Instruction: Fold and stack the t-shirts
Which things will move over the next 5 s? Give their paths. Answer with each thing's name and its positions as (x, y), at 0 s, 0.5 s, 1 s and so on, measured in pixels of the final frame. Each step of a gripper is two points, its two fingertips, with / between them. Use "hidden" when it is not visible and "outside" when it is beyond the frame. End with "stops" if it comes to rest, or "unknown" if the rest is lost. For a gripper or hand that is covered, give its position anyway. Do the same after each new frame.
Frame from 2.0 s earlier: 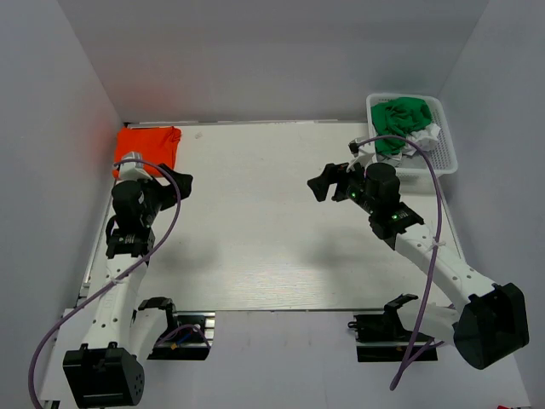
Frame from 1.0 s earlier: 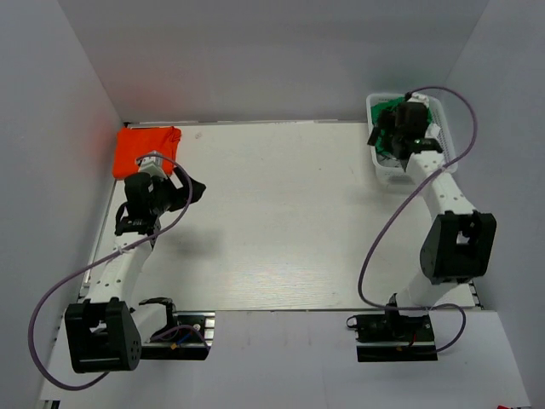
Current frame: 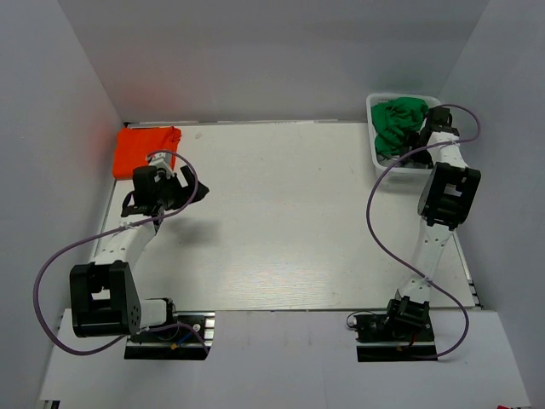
gray t-shirt: (399, 155) (399, 155) (413, 146) (425, 115) (431, 73) (389, 87) (302, 147) (274, 205) (274, 214) stops
white t-shirt: (417, 138) (417, 138) (412, 134) (398, 127) (409, 136) (413, 130) stops
green t-shirt: (399, 122) (399, 122) (397, 120) (386, 107) (388, 116) stops
robot's left gripper: (186, 196)/(207, 189) (185, 197)/(206, 190) (183, 194)/(204, 187) (182, 188)/(204, 182) (182, 186)/(204, 180) (184, 187)/(205, 180) (185, 186)/(206, 179) (181, 193)/(201, 182) (197, 230)/(216, 218) (205, 240)/(227, 230) (218, 246)/(226, 243)
robot's right gripper: (405, 164)/(428, 167) (413, 164)/(413, 164) (429, 118)/(429, 118) (452, 55)/(452, 55) outside outside (286, 74)/(286, 74) (302, 150)/(324, 147) (314, 194)/(338, 193) (308, 207)/(331, 205) (303, 226)/(323, 225)

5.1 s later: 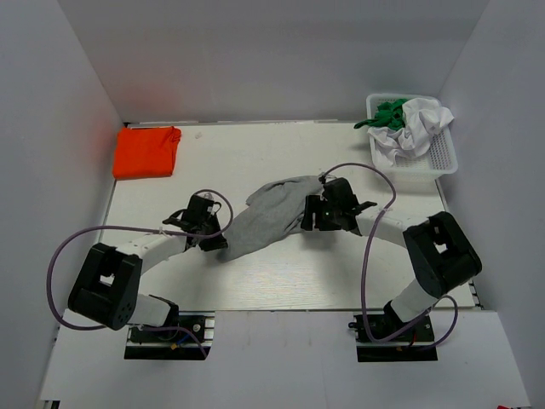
gray t-shirt: (274, 214) (276, 210) (293, 191) (284, 169) (288, 184) (279, 233) (278, 236) (278, 236) (279, 236) (292, 226) (347, 180)
robot's left gripper: (225, 245)/(226, 245) (235, 218)/(235, 218) (215, 162)/(215, 162) (214, 131)/(214, 131) (207, 144)/(207, 144) (200, 206)/(225, 195) (201, 207)/(226, 196) (203, 209)/(228, 200) stops
robot's right gripper: (301, 225)/(319, 225) (306, 210)/(306, 210) (339, 165)/(339, 165) (337, 140)/(337, 140) (331, 156)/(331, 156) (317, 219)/(342, 218) (317, 210)/(343, 209) (309, 224)/(333, 220) (303, 237)/(326, 230) (320, 221)/(320, 221) (397, 110)/(397, 110)

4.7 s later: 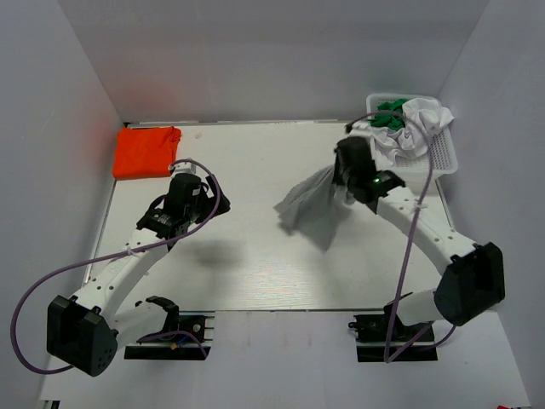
gray t-shirt: (318, 205) (368, 161) (398, 142) (402, 153) stops
white t-shirt: (414, 129) (416, 129) (419, 127) (423, 122) (423, 122) (421, 121) (428, 100) (402, 88) (301, 135) (289, 201) (288, 223)
green t-shirt: (389, 115) (389, 115) (389, 116) (389, 118) (389, 118) (389, 118) (389, 118) (394, 120) stops
robot's left gripper: (202, 211)/(228, 202) (204, 211)/(229, 202) (203, 215)/(229, 207) (204, 216)/(229, 208) (205, 212)/(230, 205) (208, 208)/(233, 200) (209, 200)/(234, 192) (205, 196)/(231, 189) (199, 202)/(224, 193) (203, 218)/(228, 209) (235, 256)/(258, 255)
robot's right gripper: (340, 170)/(340, 170) (420, 92)/(420, 92) (432, 135)/(432, 135) (408, 158)/(421, 163) (419, 116)/(444, 126) (412, 136)/(416, 138) (447, 86)/(447, 87) outside (326, 89)/(326, 89) (337, 175)/(357, 182) (313, 215)/(336, 212)

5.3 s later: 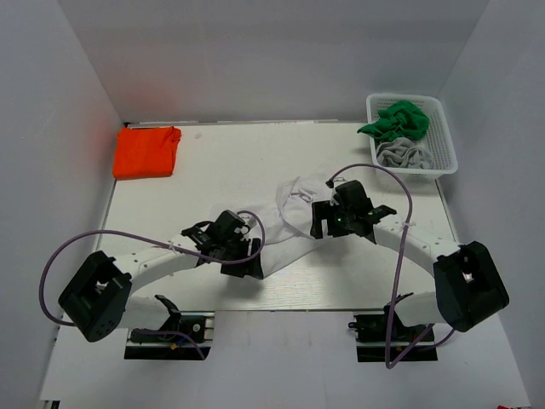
white t-shirt: (288, 223) (288, 223) (293, 207) (297, 196) (296, 192) (309, 222) (300, 209) (300, 209) (300, 208) (299, 205) (291, 193)
robot's left gripper: (245, 275)/(262, 276) (255, 270)/(255, 270) (225, 180)/(225, 180) (152, 145)/(152, 145) (124, 149)/(124, 149) (178, 200)/(204, 190) (173, 203)/(198, 189) (173, 226)/(189, 213) (185, 223)/(186, 222) (184, 222)/(184, 222) (184, 217)/(184, 217)
robot's right gripper: (311, 232)/(334, 229) (314, 225)/(314, 225) (361, 155)/(361, 155) (441, 123)/(441, 123) (476, 103)/(476, 103) (338, 120)/(341, 121) (319, 145)/(346, 146) (298, 236)/(321, 227) (291, 255)/(313, 242) (294, 287)/(311, 272) (311, 257)/(311, 257)

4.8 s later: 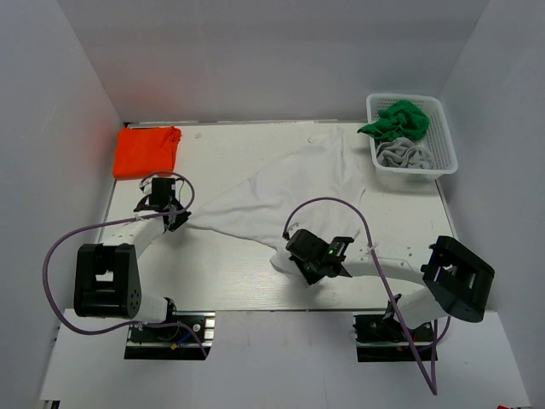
white t-shirt: (298, 203) (283, 181) (269, 142) (268, 124) (256, 199) (277, 228) (280, 223) (281, 231) (282, 239) (282, 235) (281, 220)
robot's left gripper: (183, 219)/(183, 219) (186, 175)/(186, 175) (168, 95)/(168, 95) (85, 73)/(85, 73) (138, 87)/(138, 87) (197, 169)/(197, 169) (200, 160)/(200, 160) (193, 187)/(193, 187) (185, 227)/(204, 212) (190, 208)/(210, 193) (195, 200)/(214, 185)
robot's right gripper: (307, 276)/(308, 275) (324, 184)/(324, 184) (360, 86)/(360, 86) (457, 56)/(457, 56) (372, 60)/(372, 60) (327, 147)/(327, 147) (326, 152)/(326, 152) (341, 170)/(341, 170) (331, 224)/(356, 220) (319, 199)/(344, 199) (315, 191)/(338, 194)

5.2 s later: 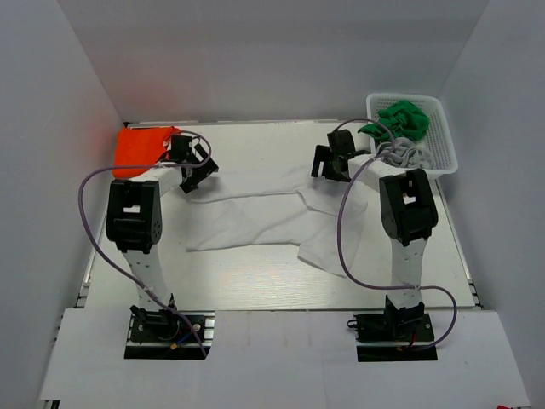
white t-shirt: (280, 213) (279, 206) (279, 205) (279, 205) (279, 204) (277, 196) (277, 187) (277, 185) (273, 188) (271, 196) (280, 200)
robot's left gripper: (197, 186)/(215, 171) (185, 193)/(205, 177) (177, 252)/(193, 236) (188, 241)/(188, 241) (189, 241)/(189, 241) (192, 212)/(192, 212) (190, 179)/(190, 179) (180, 172)/(198, 156) (204, 179)/(223, 166) (245, 244)/(269, 238) (263, 257)/(290, 261)
robot's right gripper: (315, 176)/(337, 179) (311, 177)/(335, 177) (322, 222)/(347, 224) (329, 262)/(355, 261) (334, 258)/(334, 258) (332, 198)/(332, 198) (339, 164)/(339, 164) (321, 157)/(345, 161) (315, 190)/(338, 195) (289, 153)/(308, 152) (280, 155)/(298, 149)

